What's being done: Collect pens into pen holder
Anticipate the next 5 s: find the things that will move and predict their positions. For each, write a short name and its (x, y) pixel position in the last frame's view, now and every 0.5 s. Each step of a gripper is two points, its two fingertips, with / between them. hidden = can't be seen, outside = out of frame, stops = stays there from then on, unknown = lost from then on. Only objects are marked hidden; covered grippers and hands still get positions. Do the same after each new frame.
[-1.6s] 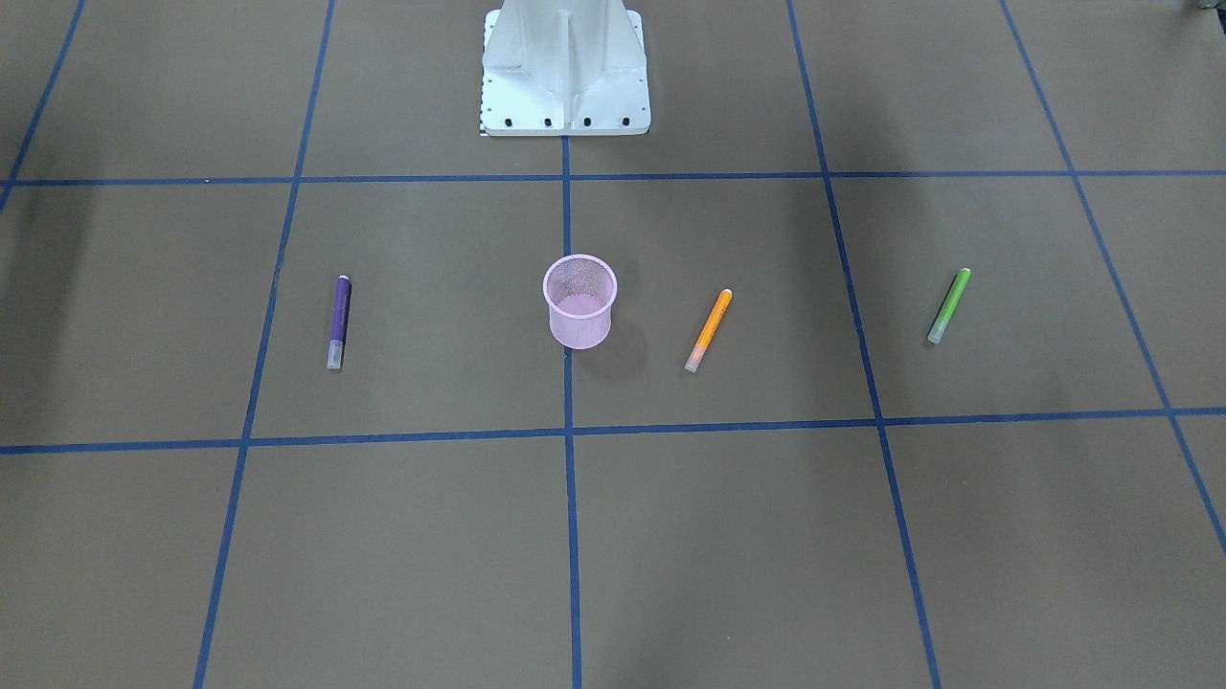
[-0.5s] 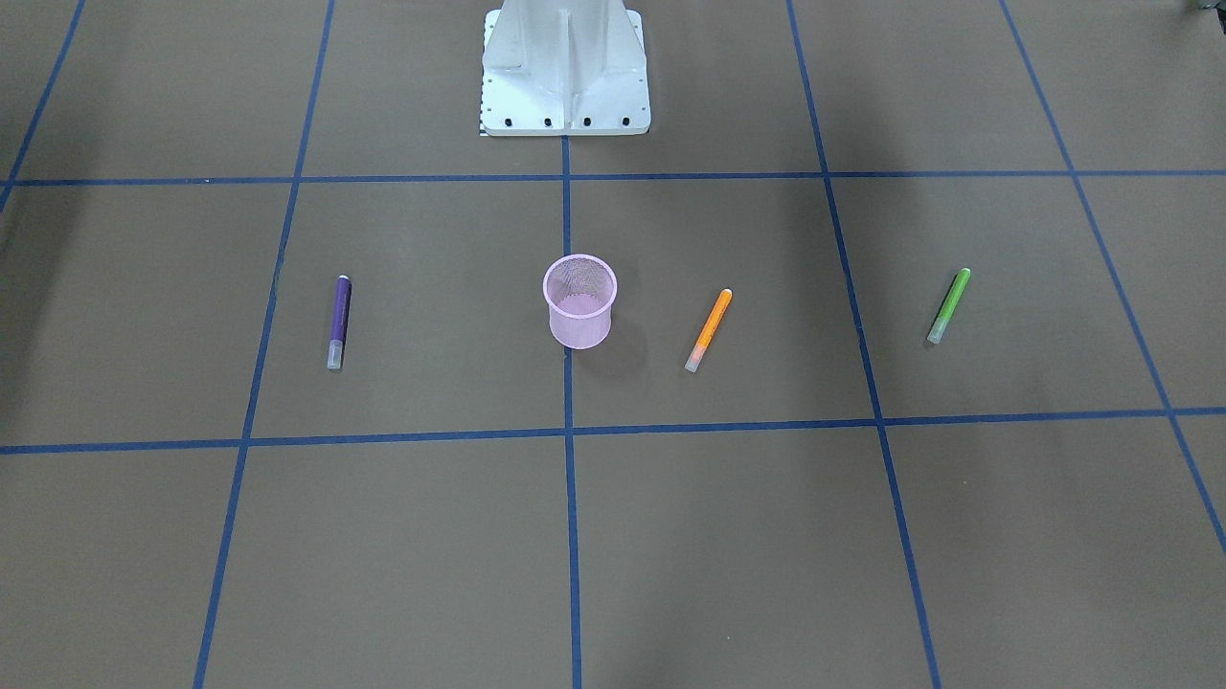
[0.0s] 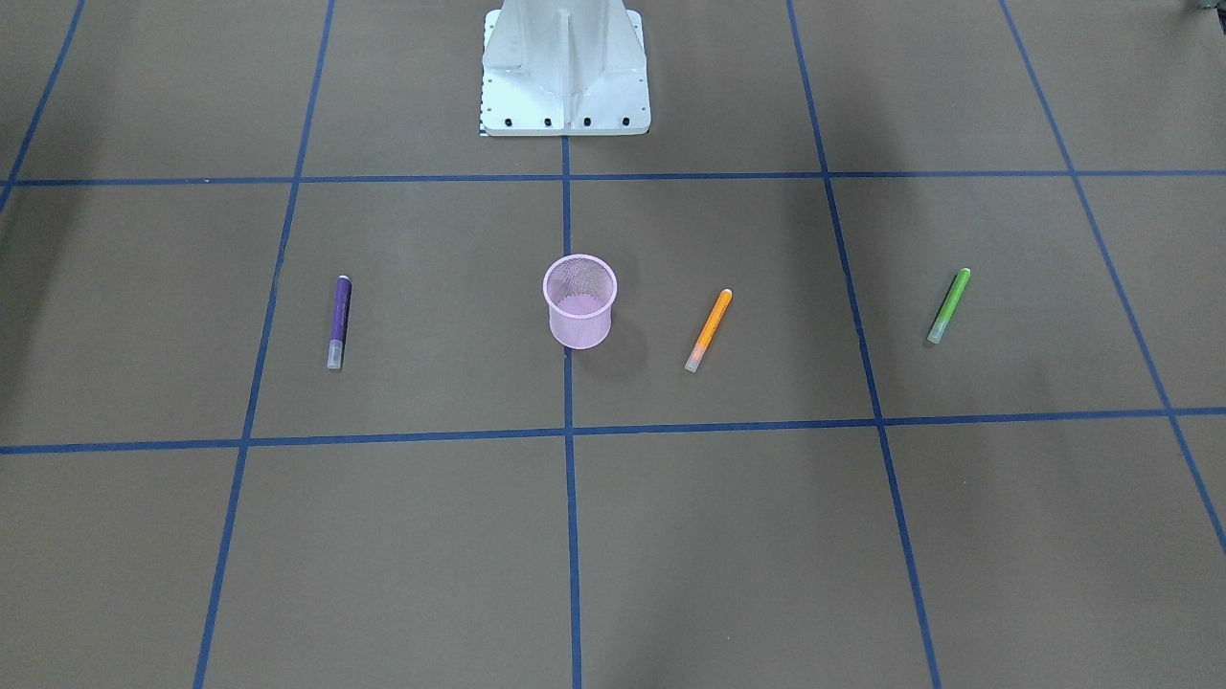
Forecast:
robot's left gripper: outside outside/(1220, 187) stops

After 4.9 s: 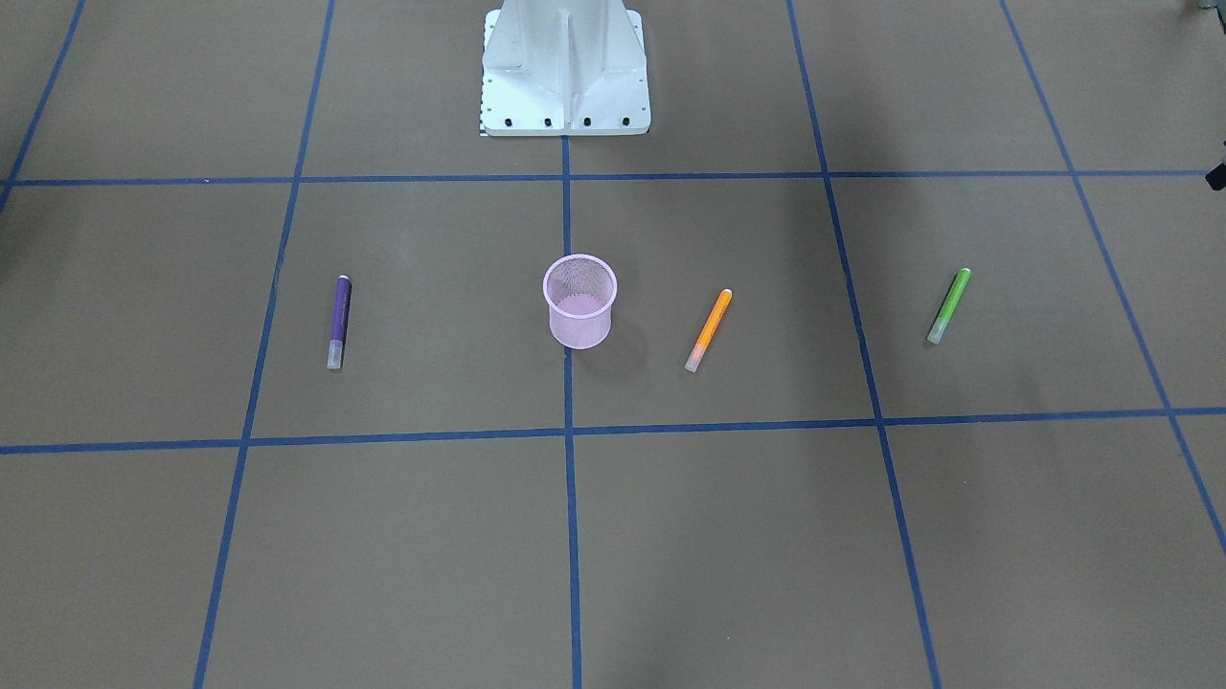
yellow pen: hidden hidden hidden hidden hidden hidden (69, 379) (208, 359) (414, 329) (492, 307) (528, 288)
robot's left gripper: outside/(1211, 187) outside/(1212, 188) outside/(1212, 186) outside/(1212, 186) outside/(1212, 185) outside/(1196, 181) (1167, 223)/(1107, 200) (1088, 280)/(1021, 251) (1057, 313)/(988, 284) (1039, 315)/(972, 287) (1038, 316)/(970, 288)
robot's right gripper: outside outside outside outside outside outside outside (237, 355)/(226, 356) (443, 330)/(431, 332) (522, 307)/(509, 310) (544, 286)/(532, 289)

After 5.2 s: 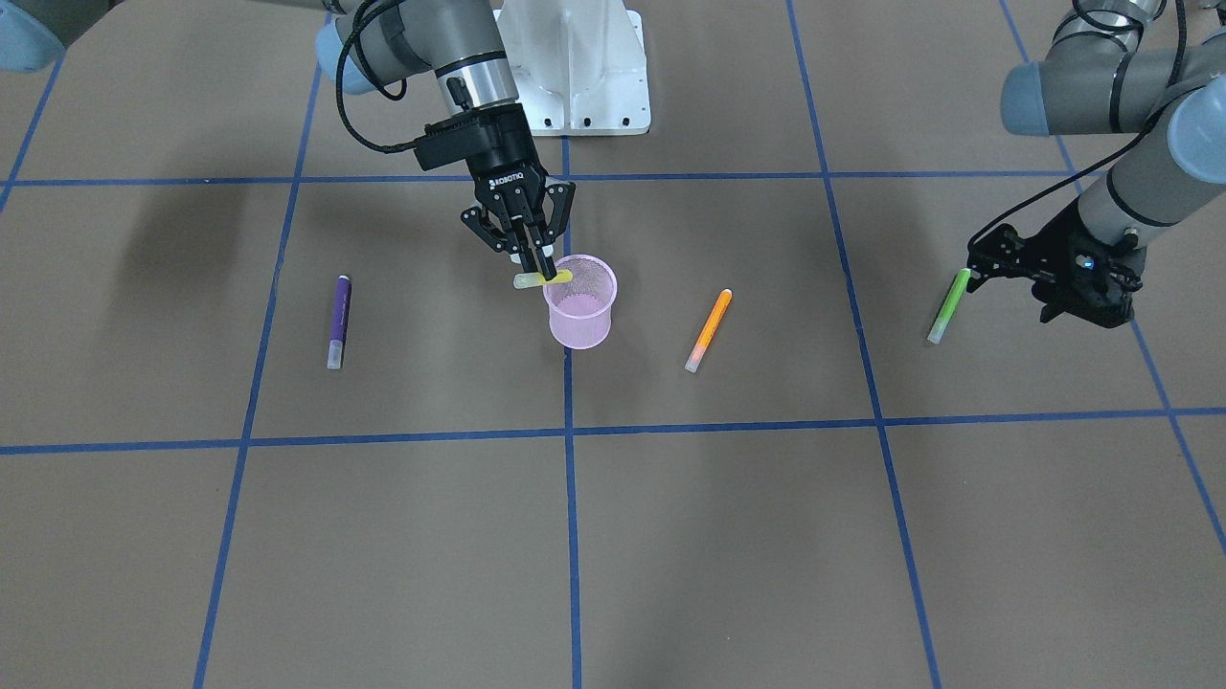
yellow pen: (544, 279) (582, 288) (583, 293) stops
green pen: (948, 306) (948, 306) (948, 306) (948, 306) (948, 306) (948, 306) (948, 306) (947, 306) (938, 301) (909, 292) (799, 268)
robot's left gripper: (1038, 317)/(971, 289) (1027, 316)/(961, 288) (992, 330)/(928, 299) (981, 339)/(926, 301) (962, 320)/(910, 288) (960, 323)/(909, 291) (959, 325)/(917, 299) (952, 322)/(929, 308) (952, 320)/(942, 314) (913, 309)/(902, 303) (802, 283)/(790, 277)
robot's right gripper: (551, 282)/(538, 285) (581, 283)/(551, 290) (562, 278)/(516, 290) (479, 302)/(433, 311) (436, 304)/(390, 312) (428, 306)/(382, 314) (420, 308)/(375, 315) (420, 308)/(374, 315) (420, 308)/(374, 314) (405, 303)/(359, 310) (375, 304)/(332, 312)

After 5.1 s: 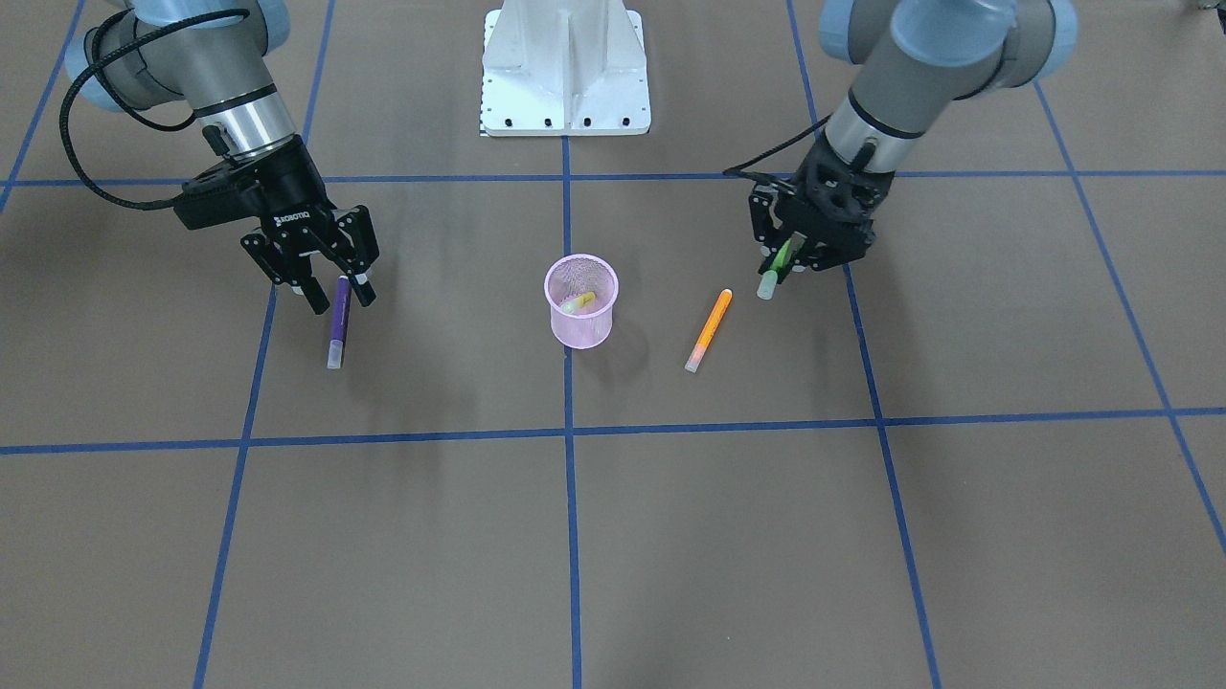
green pen: (780, 264) (705, 263) (629, 263) (592, 270) (587, 286) (583, 301) stops
robot's left gripper: (776, 278)/(764, 272) (639, 260)/(627, 253) (599, 266)/(586, 260) (585, 272)/(573, 266) (574, 283)/(562, 277) (604, 284)/(544, 256) (672, 306)/(599, 275) (799, 342)/(727, 317) (836, 345)/(765, 324) stops
robot's right gripper: (369, 305)/(326, 312) (330, 320)/(287, 327) (312, 331)/(269, 339) (312, 333)/(269, 341) (309, 337)/(267, 344) (305, 351)/(261, 354) (330, 336)/(291, 339) (346, 320)/(305, 325) (354, 329)/(310, 331) stops

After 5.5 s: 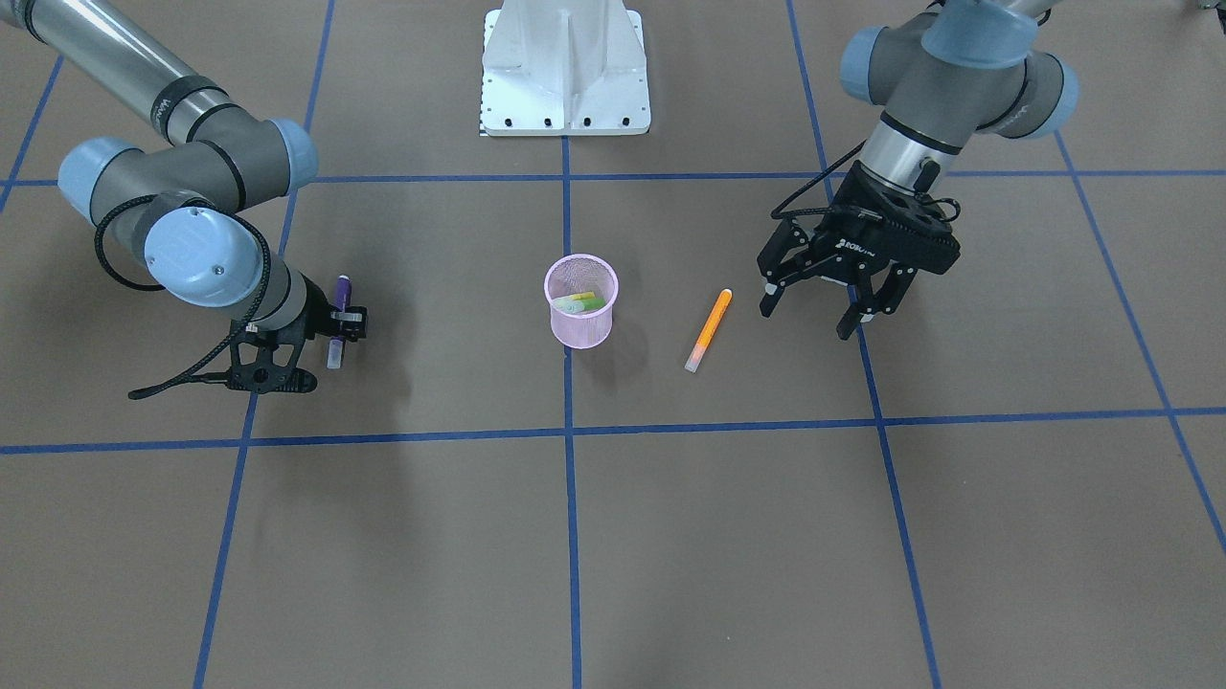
purple pen: (339, 322) (339, 322) (340, 321) (348, 311) (368, 298) (460, 269) (538, 255) (553, 269) (564, 284) (576, 299) (577, 300)
robot's left gripper: (837, 336)/(766, 314) (836, 335)/(765, 314) (835, 334)/(765, 312) (834, 332)/(763, 310) (841, 307)/(771, 284) (842, 299)/(774, 278) (849, 299)/(782, 280) (846, 300)/(779, 281) (825, 309)/(760, 290) (786, 316)/(716, 297) (767, 319)/(710, 287)
robot's right gripper: (356, 335)/(316, 333) (357, 332)/(321, 331) (355, 331)/(325, 330) (349, 327)/(337, 327) (371, 305)/(358, 304) (467, 274)/(455, 273) (546, 259)/(533, 259) (562, 267)/(549, 267) (568, 263)/(543, 262) (559, 254)/(513, 254) (471, 288)/(428, 288)

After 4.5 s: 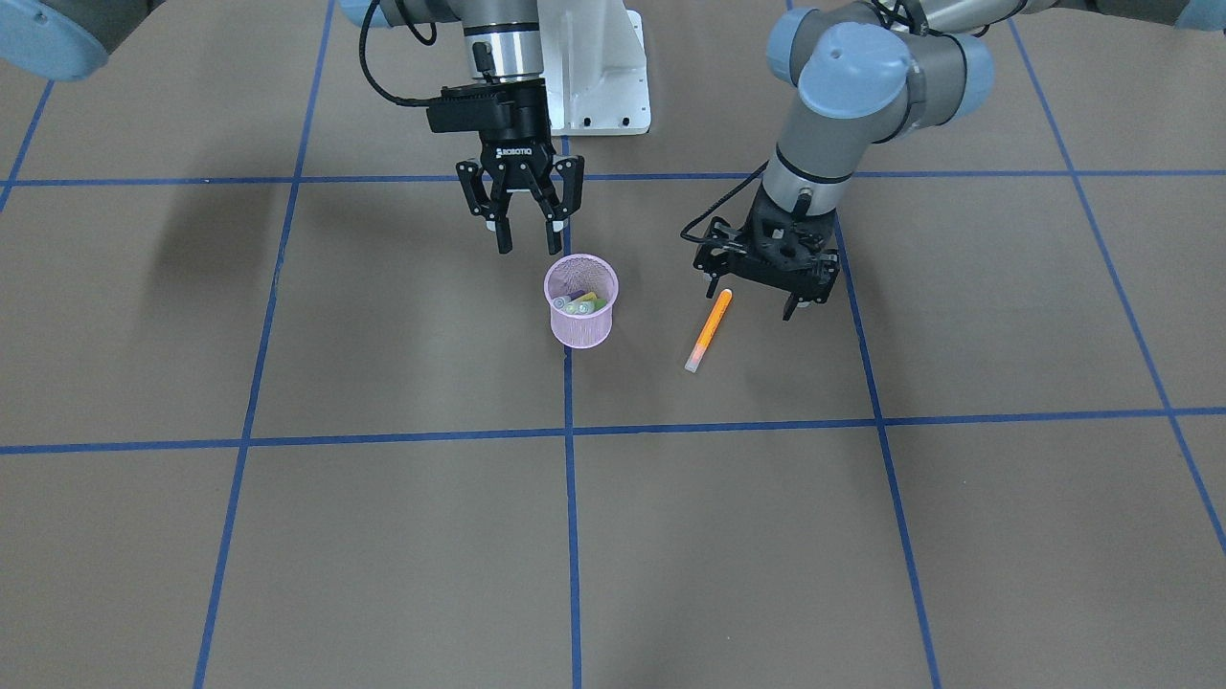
orange pen: (709, 329) (709, 329) (709, 329) (709, 329) (709, 329) (709, 329) (709, 329) hidden hidden hidden (665, 316)
robot's left gripper: (783, 316)/(714, 295) (764, 319)/(708, 287) (738, 320)/(685, 287) (734, 333)/(682, 302) (728, 343)/(688, 319) (719, 349)/(683, 326) (717, 350)/(689, 333) (717, 350)/(692, 335) (707, 346)/(698, 340) (689, 337)/(678, 332) (661, 332)/(649, 326)
robot's right gripper: (554, 256)/(508, 255) (464, 291)/(422, 290) (389, 310)/(347, 307) (309, 312)/(266, 309) (279, 308)/(236, 305) (279, 307)/(235, 305) (280, 308)/(236, 306) (279, 309)/(236, 306) (281, 309)/(237, 306) (279, 310)/(236, 307) (265, 316)/(221, 313)

